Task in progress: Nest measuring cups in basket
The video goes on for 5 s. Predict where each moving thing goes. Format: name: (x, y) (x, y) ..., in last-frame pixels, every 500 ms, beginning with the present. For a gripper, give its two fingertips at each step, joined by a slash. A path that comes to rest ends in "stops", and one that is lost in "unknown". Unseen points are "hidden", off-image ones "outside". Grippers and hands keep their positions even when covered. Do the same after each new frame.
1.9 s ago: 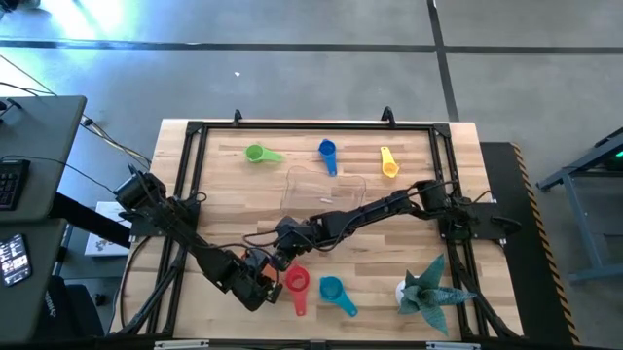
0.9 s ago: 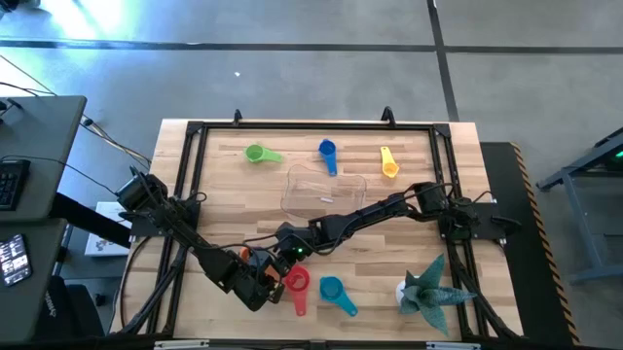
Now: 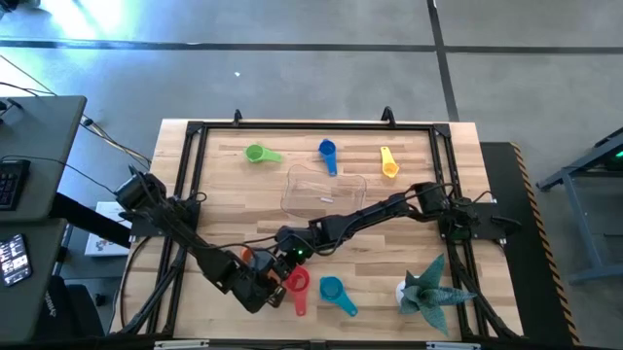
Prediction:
red measuring cup: (298, 288) (298, 288) (298, 288) (298, 288) (298, 288) (298, 288) (298, 288) (296, 284) (294, 280) (293, 263) (295, 228)
robot's left gripper: (275, 286)/(279, 289) (268, 289)/(271, 292) (247, 262)/(250, 265) (235, 246)/(238, 249) (233, 243)/(236, 247) (234, 242)/(237, 245) (234, 242)/(237, 245) (234, 242)/(237, 245) (233, 242)/(236, 246) (228, 247)/(231, 251) (226, 245)/(229, 248)
robot's right gripper: (276, 270)/(280, 266) (277, 267)/(281, 263) (286, 253)/(289, 248) (306, 260)/(310, 255) (307, 265)/(311, 259) (302, 271)/(307, 264) (302, 273)/(308, 266) (304, 273)/(307, 269) (304, 269)/(304, 269) (293, 242)/(293, 242) (297, 204)/(297, 204)

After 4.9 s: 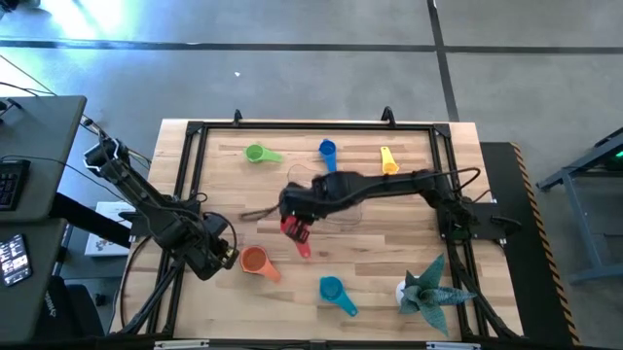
orange measuring cup: (259, 263) (259, 263) (259, 263) (269, 271) (275, 276) stops
red measuring cup: (295, 233) (296, 206) (297, 203) (298, 203) (298, 212) (280, 236) (268, 256) (270, 267) (270, 275) stops
robot's left gripper: (224, 245)/(227, 247) (230, 243)/(234, 245) (235, 240)/(239, 242) (251, 251)/(254, 252) (259, 253)/(262, 254) (248, 241)/(252, 243) (233, 227)/(236, 230) (230, 225)/(232, 227) stops
robot's right gripper: (299, 212)/(299, 212) (300, 187)/(300, 187) (301, 183)/(301, 183) (301, 184)/(301, 184) (301, 191)/(301, 191) (288, 217)/(288, 217) (270, 241)/(270, 241) (274, 252)/(274, 252) (271, 259)/(271, 259) (274, 260)/(274, 260) (277, 257)/(277, 257)

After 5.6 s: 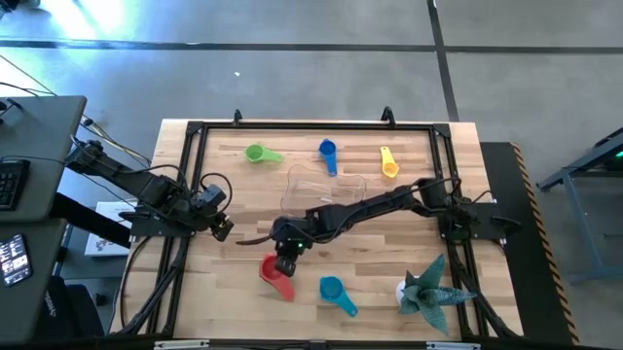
teal measuring cup: (336, 295) (336, 295) (336, 295) (336, 295) (336, 295) (336, 295) (336, 295) (336, 295) (336, 295) (333, 294) (324, 291)
robot's right gripper: (276, 259)/(278, 255) (283, 263)/(285, 259) (314, 283)/(318, 279) (340, 276)/(345, 273) (350, 270)/(353, 265) (353, 253)/(356, 248) (347, 258)/(351, 254) (333, 269)/(337, 263) (334, 284)/(338, 277) (335, 285)/(338, 281) (328, 280)/(328, 280)

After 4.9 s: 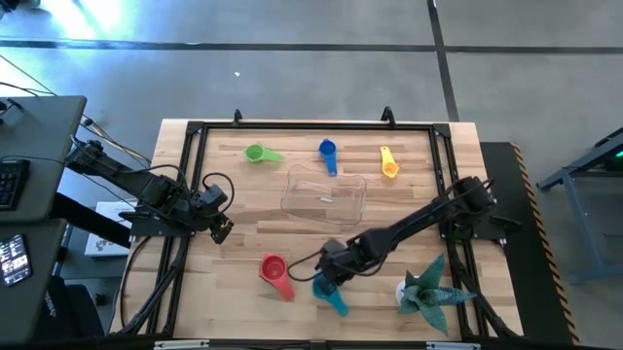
teal measuring cup: (329, 293) (290, 277) (268, 247) (272, 267) (275, 276) stops
robot's left gripper: (231, 221)/(233, 224) (231, 221)/(233, 224) (231, 221)/(233, 224) (231, 220)/(233, 223) (231, 219)/(234, 222) (231, 219)/(233, 222) (231, 219)/(233, 222) (233, 214)/(235, 217) (243, 194)/(245, 198) (247, 158)/(252, 164) (249, 142)/(253, 147)
robot's right gripper: (331, 281)/(331, 280) (298, 264)/(298, 264) (278, 228)/(278, 228) (282, 254)/(282, 254) (282, 265)/(282, 265) (283, 265)/(284, 264) (281, 264)/(284, 262) (272, 256)/(274, 254) (289, 211)/(290, 209) (300, 172)/(301, 171) (308, 146)/(309, 144)

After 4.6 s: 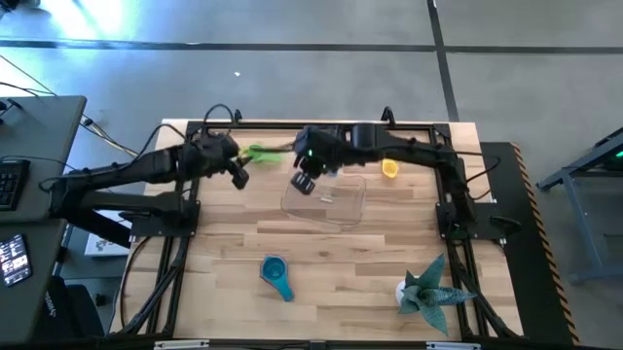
green measuring cup: (262, 154) (262, 154) (262, 154) (262, 154) (262, 154) (262, 154) (261, 154) (261, 165) (266, 199) (273, 237) (279, 261)
robot's left gripper: (247, 151)/(252, 157) (251, 145)/(254, 150) (254, 151)/(255, 158) (254, 157)/(255, 164) (253, 157)/(254, 163) (254, 158)/(255, 163) (253, 160)/(254, 161) (252, 168)/(252, 168) (254, 204)/(254, 205) (262, 239)/(262, 240) (267, 262)/(267, 263)
robot's right gripper: (301, 167)/(303, 165) (311, 142)/(312, 141) (315, 136)/(316, 134) (315, 136)/(316, 134) (315, 136)/(316, 134) (315, 135)/(316, 133) (315, 135)/(316, 133) (317, 134)/(318, 133) stops

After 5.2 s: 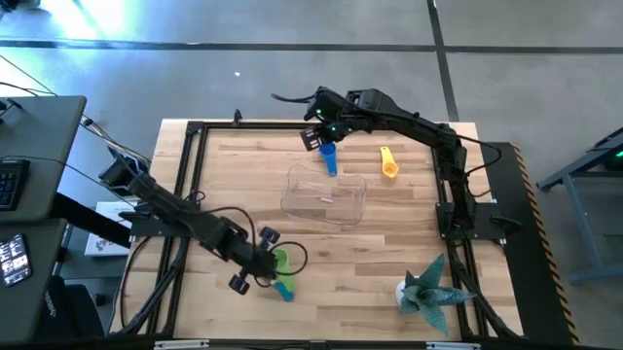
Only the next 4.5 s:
robot's left gripper: (270, 268)/(270, 268) (266, 269)/(266, 270) (265, 270)/(263, 273) (266, 267)/(264, 271) (270, 285)/(268, 289) (274, 292)/(272, 295) (279, 290)/(277, 293) (276, 278)/(274, 282) (276, 228)/(275, 232) (272, 180)/(273, 184)
robot's right gripper: (321, 136)/(322, 136) (321, 143)/(323, 142) (321, 143)/(323, 142) (323, 144)/(325, 143) (325, 144)/(327, 143) (323, 149)/(325, 148) (323, 150)/(325, 149) (328, 151)/(330, 150) (332, 148)/(333, 147) (334, 116)/(336, 115)

